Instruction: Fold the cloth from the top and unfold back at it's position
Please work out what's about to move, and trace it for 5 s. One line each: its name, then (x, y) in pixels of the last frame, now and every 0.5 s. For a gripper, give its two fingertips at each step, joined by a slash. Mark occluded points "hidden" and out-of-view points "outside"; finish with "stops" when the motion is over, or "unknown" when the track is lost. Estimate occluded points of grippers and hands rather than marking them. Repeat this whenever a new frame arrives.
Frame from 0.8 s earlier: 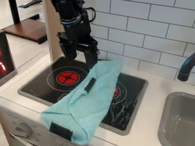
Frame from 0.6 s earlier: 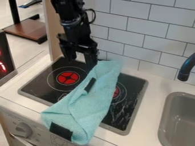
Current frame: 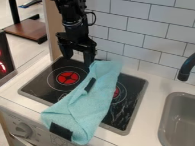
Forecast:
light blue cloth: (88, 103) (88, 103) (88, 103) (88, 103) (86, 103) (85, 103) (85, 101) (85, 100) (85, 99) (84, 99) (81, 107)
black robot gripper: (68, 59)/(89, 68) (73, 58)/(91, 64) (76, 59)/(95, 61) (75, 62)/(93, 63) (79, 63)/(90, 64) (84, 64)/(89, 64) (88, 62)/(93, 61) (92, 60)/(97, 57) (85, 74)/(90, 71) (75, 92)/(81, 88) (69, 110)/(74, 105)

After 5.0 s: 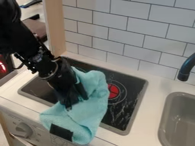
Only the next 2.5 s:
light blue cloth: (81, 107) (81, 104) (81, 98) (81, 96) (84, 95) (87, 95)
black robot gripper: (69, 110)/(74, 105) (71, 107)/(76, 102) (73, 101)/(77, 93) (75, 99)/(78, 86) (80, 87)/(80, 73) (85, 76)/(83, 61)

